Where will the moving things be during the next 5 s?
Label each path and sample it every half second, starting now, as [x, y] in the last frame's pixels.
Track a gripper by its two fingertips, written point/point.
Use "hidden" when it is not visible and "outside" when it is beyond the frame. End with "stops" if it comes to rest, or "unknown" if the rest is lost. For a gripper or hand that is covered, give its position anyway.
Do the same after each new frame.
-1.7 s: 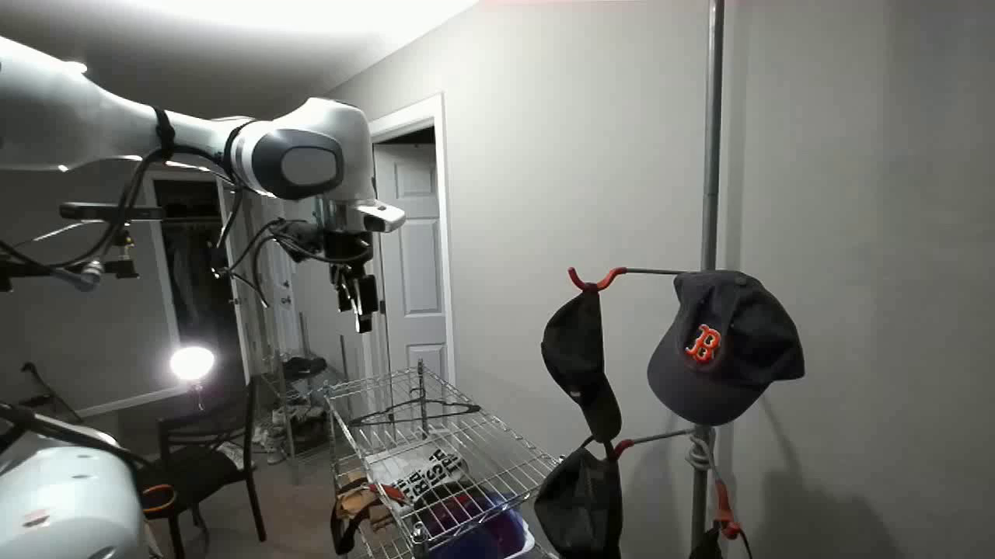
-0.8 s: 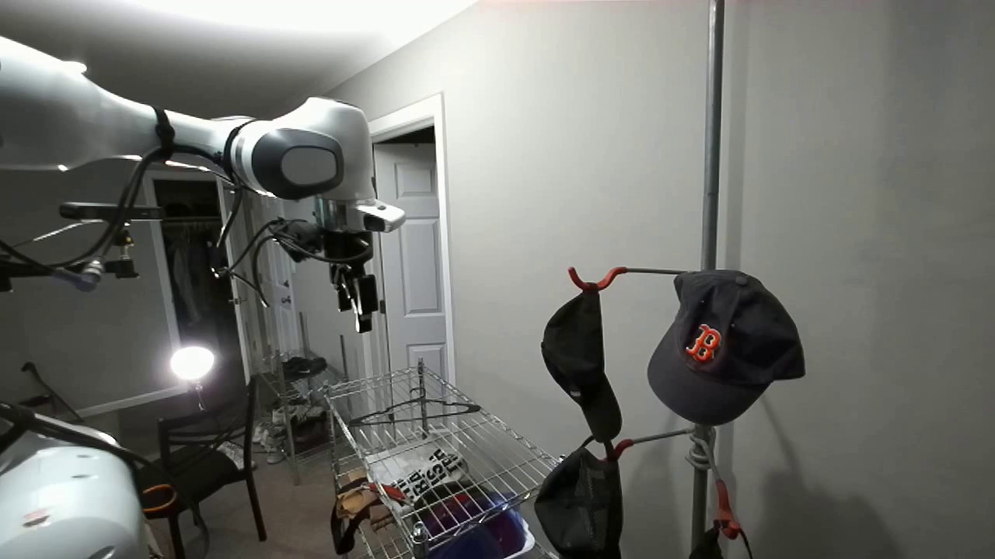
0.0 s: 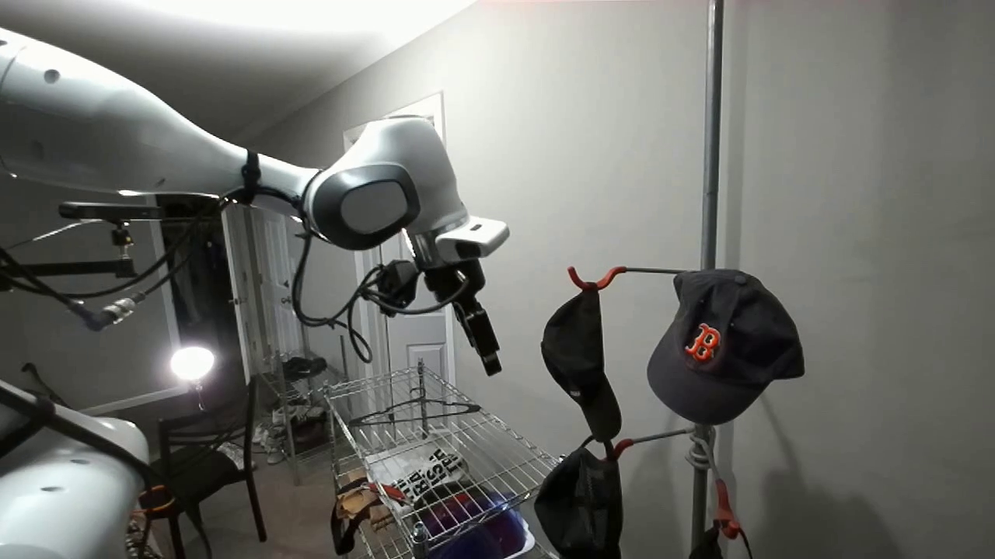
gripper: [494, 372]/[479, 347] [566, 446]/[549, 408] outside/[598, 506] outside/[596, 502] outside/[613, 505] outside/[636, 552] outside/[666, 507] outside/[679, 554] outside/[693, 538] outside/[716, 532] outside/[718, 539]

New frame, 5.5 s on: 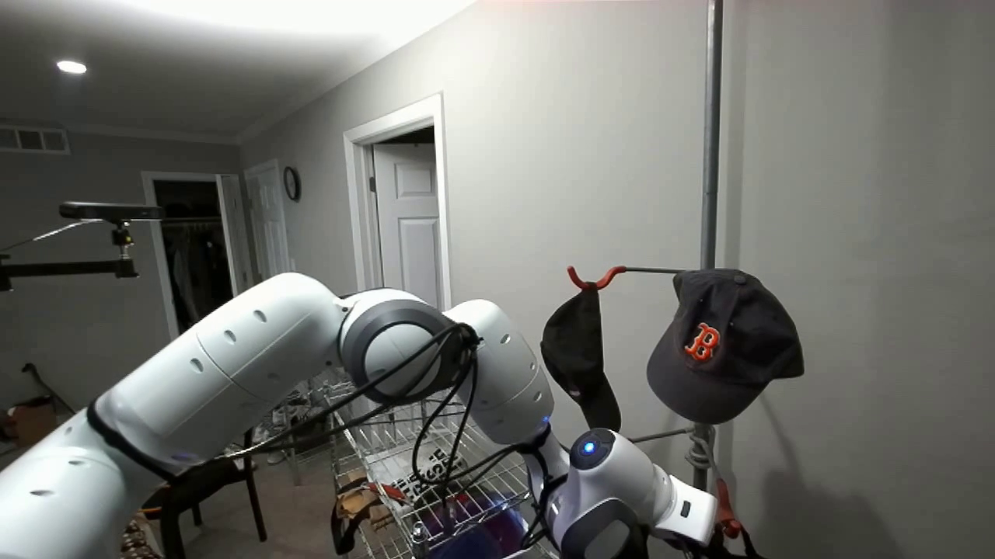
black cap with red lettering: [721, 554] [733, 551] [745, 547] [707, 545] [661, 542] [614, 540] [538, 531] [506, 494] [474, 457] [475, 470] [458, 484]
gripper: outside/[723, 555] [717, 548]/[716, 545] [743, 516]/[741, 513] [726, 510]/[724, 507] [690, 516]/[688, 512] [618, 497]/[616, 494] [541, 491]/[539, 489] [491, 436]/[489, 435] [468, 395]/[466, 394] [474, 415]/[472, 414] [426, 432]/[425, 431]

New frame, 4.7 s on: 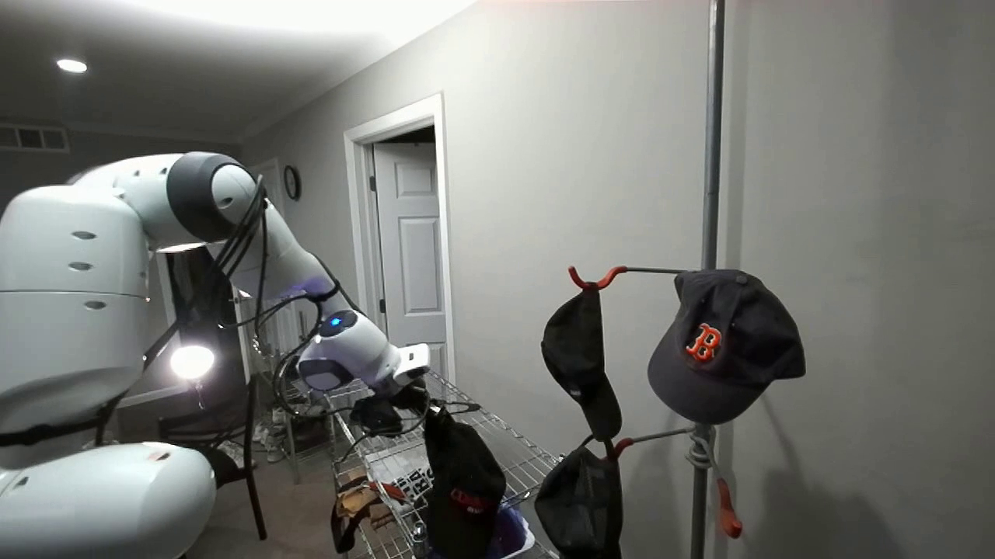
black cap with red lettering: [463, 484] [453, 484] [446, 469] [439, 453] [439, 465] stops
gripper: [445, 427]/[443, 427] [422, 435]/[420, 434] [425, 407]/[424, 406] [425, 396]/[421, 393] [434, 393]/[422, 383] [462, 395]/[446, 380] [502, 397]/[486, 383] [532, 391]/[518, 372] [551, 351]/[529, 333] [564, 352]/[535, 334] [570, 368]/[536, 349]

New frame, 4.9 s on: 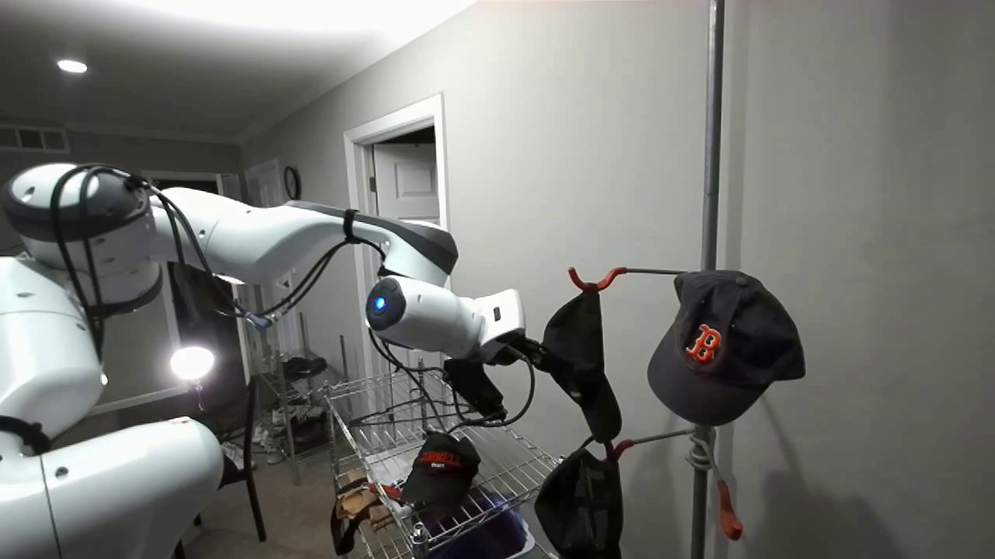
gripper: [570, 367]/[537, 348] [565, 361]/[532, 342] [566, 354]/[536, 338] [571, 345]/[556, 337] [570, 344]/[569, 344] [570, 333]/[568, 332] [542, 323]/[540, 322] [535, 313]/[531, 310] [545, 327]/[529, 315] [559, 330]/[533, 310] [566, 330]/[539, 311]

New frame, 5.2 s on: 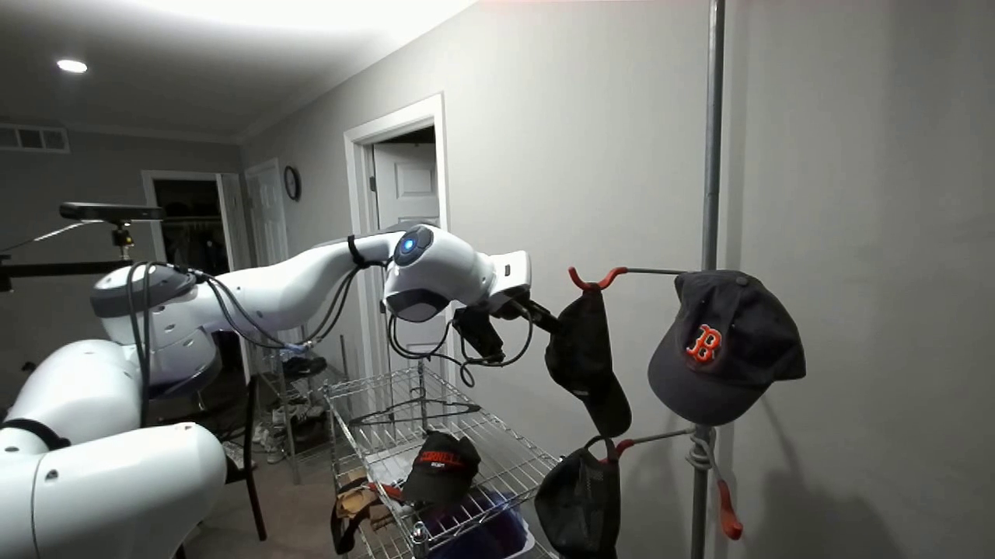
gripper: [567, 333]/[540, 314] [570, 340]/[550, 327] [569, 334]/[563, 330] [569, 313]/[568, 312] [565, 302]/[563, 301] [565, 301]/[553, 292] [575, 332]/[551, 308] [575, 336]/[548, 311] [579, 340]/[558, 322] [578, 331]/[569, 325] [579, 325]/[578, 324]

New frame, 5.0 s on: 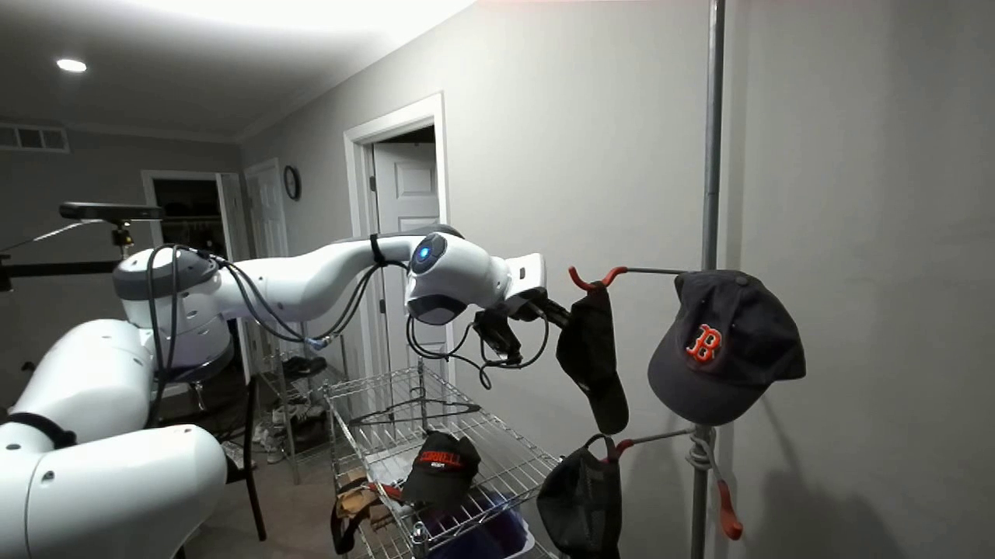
gripper: [579, 325]/[578, 324] [570, 305]/[569, 304] [548, 269]/[547, 268] [558, 275]/[547, 268] [586, 317]/[562, 303] [596, 358]/[569, 343] [577, 359]/[552, 346] [560, 351]/[537, 336] [567, 345]/[548, 333] [568, 341]/[562, 338] [567, 321]/[566, 320]

